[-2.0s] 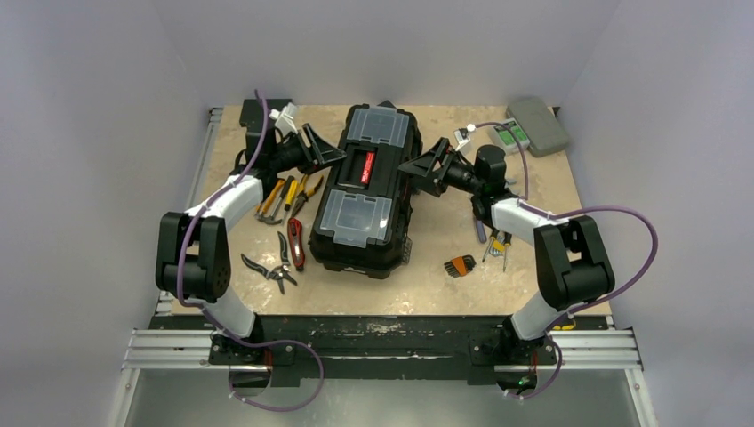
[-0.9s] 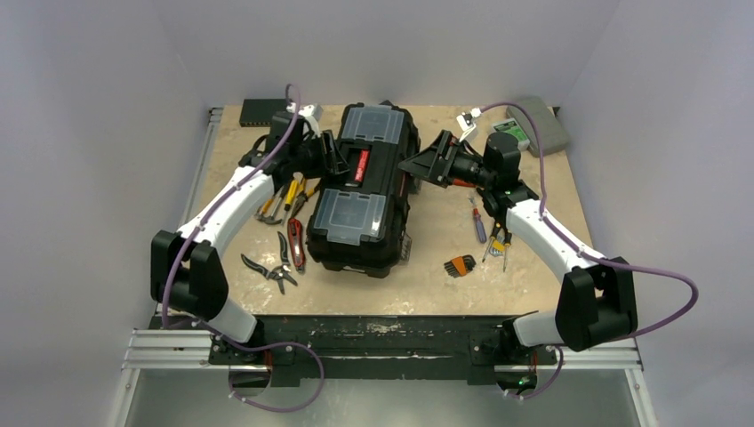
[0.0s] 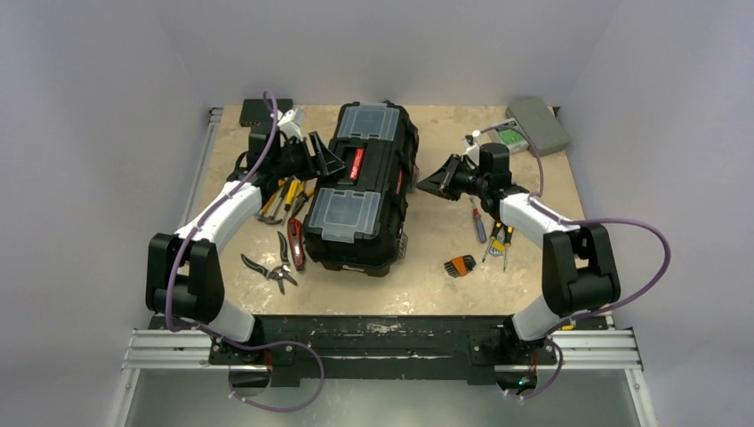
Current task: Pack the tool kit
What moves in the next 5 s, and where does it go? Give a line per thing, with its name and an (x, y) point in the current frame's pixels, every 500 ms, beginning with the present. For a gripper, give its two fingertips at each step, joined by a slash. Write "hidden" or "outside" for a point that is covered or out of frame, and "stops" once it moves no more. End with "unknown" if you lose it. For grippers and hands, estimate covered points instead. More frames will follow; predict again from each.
black toolbox: (360, 189) (364, 190) (366, 191) (366, 191) (366, 191) (366, 191) (370, 192) (380, 195) stops
robot's left gripper: (331, 172)/(344, 169) (335, 172)/(345, 167) (328, 175)/(347, 166) (318, 175)/(353, 174) (303, 179)/(337, 176) (306, 201)/(329, 188) (325, 210)/(342, 200) (335, 217)/(352, 209) (307, 206)/(329, 196) (311, 208)/(331, 198) (331, 200)/(348, 194)
robot's right gripper: (418, 186)/(418, 186) (409, 190)/(409, 190) (409, 188)/(409, 188) (417, 181)/(417, 181) (388, 159)/(410, 168) (350, 150)/(378, 164) (333, 149)/(362, 164) (337, 154)/(368, 168) (330, 160)/(361, 172) (338, 154)/(356, 169) (341, 150)/(356, 166)

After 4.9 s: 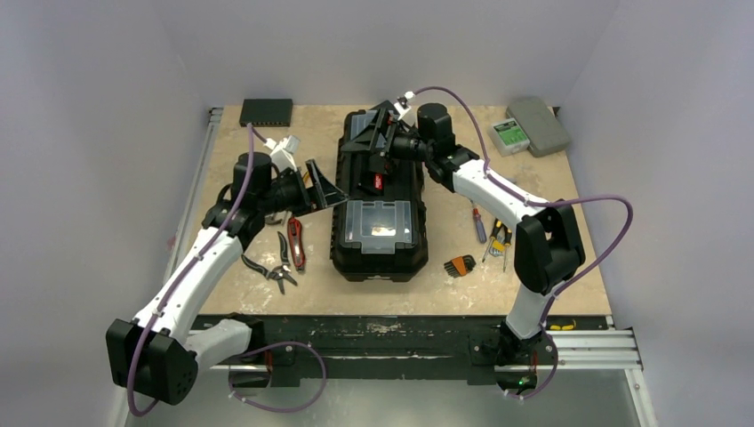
black toolbox: (379, 196) (379, 196) (379, 196) (379, 196) (377, 196) (369, 196) (363, 195) (362, 195) stops
robot's left gripper: (329, 201)/(346, 196) (342, 187)/(357, 182) (356, 178)/(368, 174) (367, 180)/(372, 179) (365, 180)/(370, 178) (357, 177)/(361, 176) (342, 169)/(346, 167) (343, 170)/(347, 168) (338, 168)/(341, 165) (326, 166)/(338, 160) (325, 159)/(351, 159)
robot's right gripper: (341, 150)/(356, 167) (341, 150)/(355, 166) (341, 150)/(355, 166) (343, 147)/(357, 164) (409, 130)/(421, 149) (423, 171)/(444, 186) (427, 192)/(427, 192) (407, 192)/(407, 192) (398, 189)/(398, 189) stops

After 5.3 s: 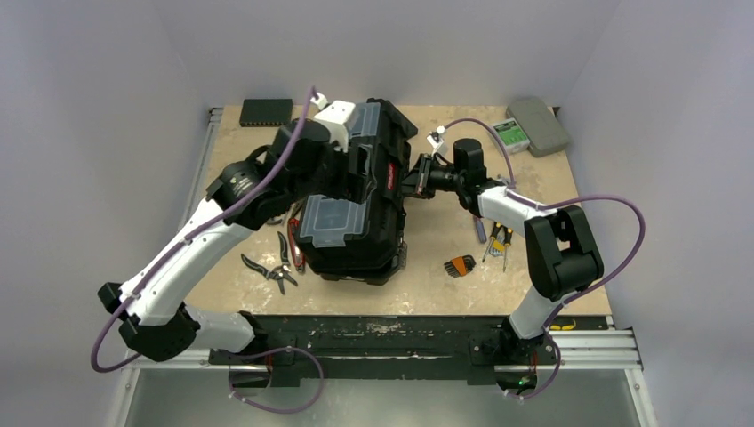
black toolbox: (356, 192) (356, 192) (354, 192) (350, 189) (349, 189) (347, 189) stops
robot's left gripper: (343, 171)/(374, 181) (374, 193)/(403, 218) (366, 192)/(395, 219) (368, 194)/(396, 222) (368, 197)/(393, 225) (358, 197)/(381, 223) (352, 195)/(376, 211) (341, 194)/(365, 209) stops
robot's right gripper: (389, 191)/(389, 191) (389, 191)/(389, 191) (386, 191)/(386, 191) (377, 185)/(377, 185) (376, 184)/(376, 184) (375, 184)/(375, 184) (376, 184)/(376, 184) (388, 181)/(391, 182) (397, 171)/(414, 179) (400, 183)/(422, 193) (388, 199)/(410, 207)

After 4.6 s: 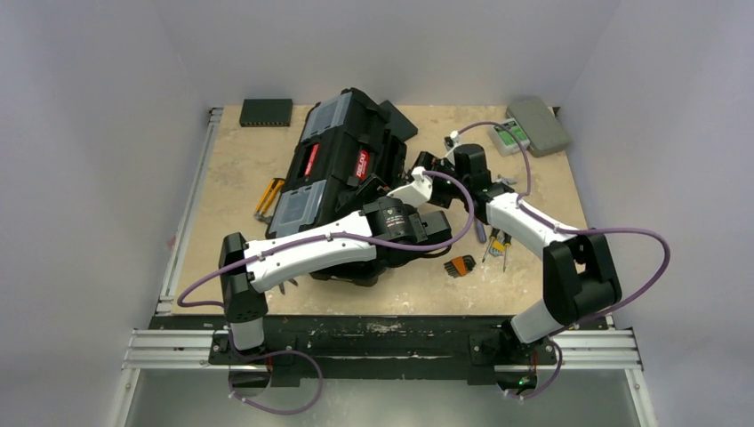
black toolbox: (341, 188) (342, 189) (339, 188) (337, 187) (336, 184) (337, 182) (341, 181) (340, 181) (347, 188) (360, 187) (383, 187)
robot's left gripper: (342, 193)/(365, 209) (344, 195)/(366, 211) (345, 197)/(362, 210) (339, 193)/(350, 199) (330, 188)/(341, 194) (313, 178)/(324, 182) (309, 173)/(316, 176) (292, 174)/(300, 176) (257, 193)/(262, 194) (271, 207)/(274, 207) (293, 210)/(296, 210)
robot's right gripper: (396, 187)/(418, 197) (386, 202)/(408, 210) (387, 202)/(398, 206) (388, 202)/(394, 204) (388, 201)/(394, 203) (393, 200)/(399, 202) (409, 196)/(415, 198) (410, 196)/(415, 198) (420, 190)/(425, 192) (434, 181)/(439, 183) (453, 177)/(458, 179)

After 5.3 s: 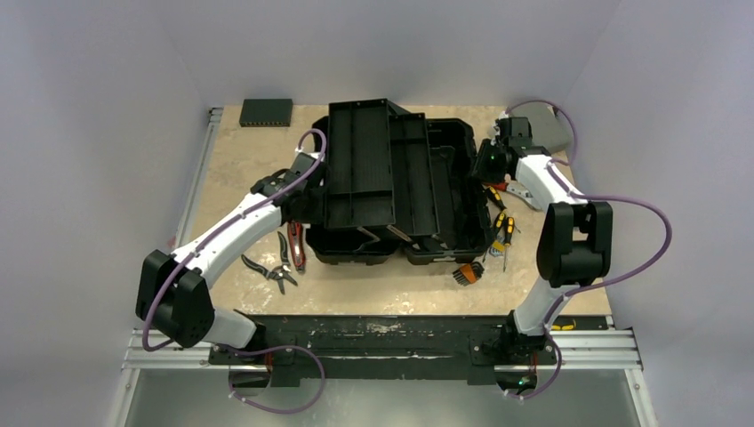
robot's left gripper: (315, 218)/(318, 218) (323, 222)/(326, 222) (318, 220)/(321, 219) (288, 203)/(314, 197) (258, 230)/(290, 216) (275, 259)/(302, 242) (303, 262)/(326, 247) (300, 256)/(324, 243) (277, 245)/(304, 230) (270, 249)/(297, 233) (273, 255)/(296, 242)
robot's right gripper: (472, 177)/(477, 179) (480, 181)/(485, 183) (476, 184)/(480, 186) (462, 177)/(488, 190) (438, 194)/(469, 198) (421, 259)/(453, 254) (412, 256)/(444, 251) (413, 246)/(445, 241) (427, 228)/(461, 224) (451, 206)/(487, 208) (458, 202)/(494, 207)

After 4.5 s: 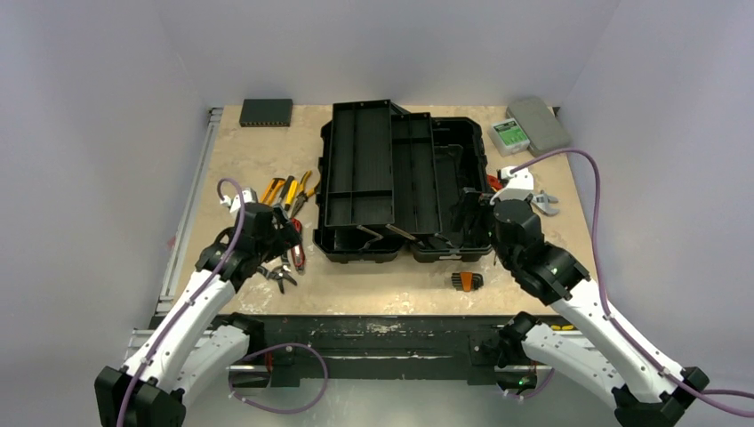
black-handled pliers: (271, 264) (271, 264) (271, 264) (271, 264) (272, 263) (259, 250) (276, 210) (340, 190) (392, 189) (404, 189) (409, 188)
robot's left gripper: (270, 249)/(296, 234) (273, 255)/(296, 243) (269, 258)/(287, 245) (245, 276)/(258, 259) (257, 271)/(262, 265) (247, 262)/(248, 261) (246, 209)/(247, 208) (335, 169)/(336, 169) (379, 176)/(380, 176) (391, 178)/(392, 177) (395, 177)/(398, 176)
robot's right gripper: (452, 205)/(488, 208) (458, 203)/(494, 207) (460, 205)/(495, 209) (458, 205)/(493, 209) (458, 207)/(493, 211) (461, 210)/(495, 214) (460, 212)/(495, 216) (441, 216)/(473, 213) (409, 228)/(427, 214) (397, 218)/(413, 209) (413, 203)/(413, 203)

